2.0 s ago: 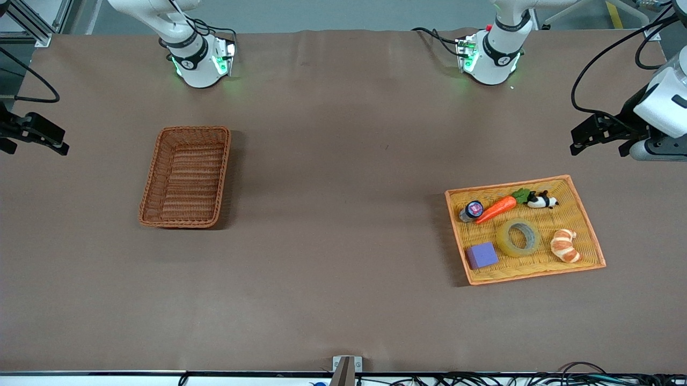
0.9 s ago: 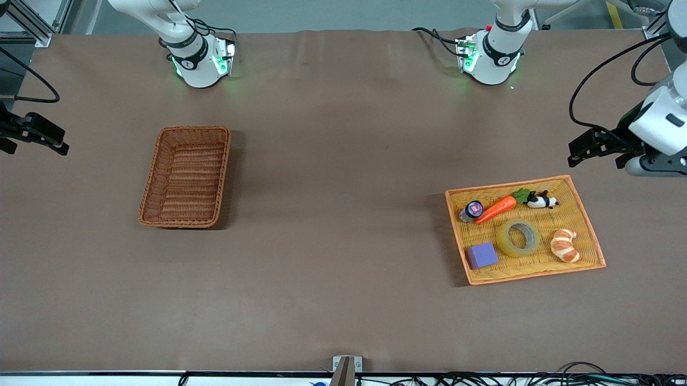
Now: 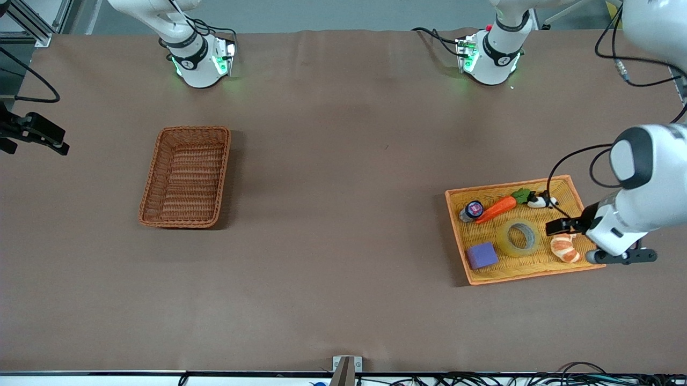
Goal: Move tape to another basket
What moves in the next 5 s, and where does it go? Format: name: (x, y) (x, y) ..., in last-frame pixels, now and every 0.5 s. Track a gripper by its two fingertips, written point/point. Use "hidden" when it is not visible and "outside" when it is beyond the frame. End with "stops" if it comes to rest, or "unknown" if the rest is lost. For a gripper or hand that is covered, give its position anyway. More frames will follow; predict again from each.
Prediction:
yellowish tape roll: (518, 238) (518, 238) (517, 237) (516, 236) (511, 234) (487, 231) (464, 228) (405, 214) (338, 198) (302, 190) (296, 190)
robot's left gripper: (548, 233)/(580, 231) (531, 235)/(559, 234) (520, 233)/(543, 232) (517, 233)/(536, 232) (523, 235)/(529, 235) (538, 249)/(545, 249) (496, 233)/(504, 234) (410, 207)/(417, 208) (343, 192)/(349, 193) (303, 183)/(310, 185) (308, 188)/(317, 190)
robot's right gripper: (16, 149)/(65, 151) (16, 149)/(65, 151) (16, 149)/(65, 151) (16, 149)/(65, 151) (17, 149)/(65, 151) (18, 149)/(66, 150) (18, 149)/(66, 150) (17, 149)/(66, 150) (20, 149)/(69, 150) (105, 180)/(146, 179) (187, 191)/(223, 190)

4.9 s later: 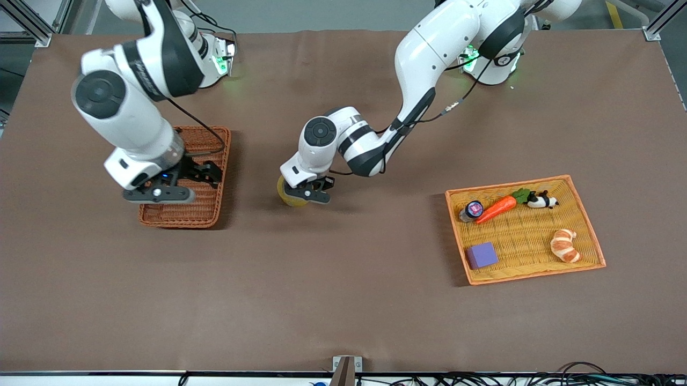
yellowish tape roll: (295, 190) (298, 190) (300, 190) (303, 190) (303, 190) (302, 191) (292, 191) (216, 187) (176, 182) (190, 178) (192, 179)
robot's left gripper: (304, 186)/(312, 188) (308, 188)/(325, 191) (334, 199)/(368, 200) (410, 203)/(450, 204) (458, 192)/(499, 194) (498, 180)/(540, 181) (516, 178)/(559, 180) (527, 178)/(571, 180) (552, 167)/(597, 170) (550, 159)/(594, 163) (551, 160)/(594, 163)
robot's right gripper: (176, 185)/(213, 185) (228, 198)/(261, 195) (255, 198)/(285, 195) (273, 198)/(301, 193) (272, 200)/(298, 193) (281, 199)/(294, 197) (276, 197)/(282, 196) (176, 196)/(184, 194) (158, 193)/(166, 191) (170, 187)/(177, 185) (169, 186)/(182, 181)

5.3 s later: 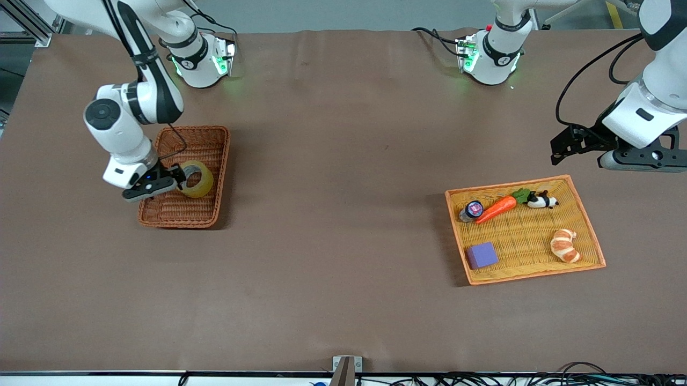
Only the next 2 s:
robot's right gripper: (152, 197)/(178, 189) (110, 215)/(146, 207) (59, 182)/(100, 180) (11, 141)/(57, 143) (20, 139)/(65, 141)

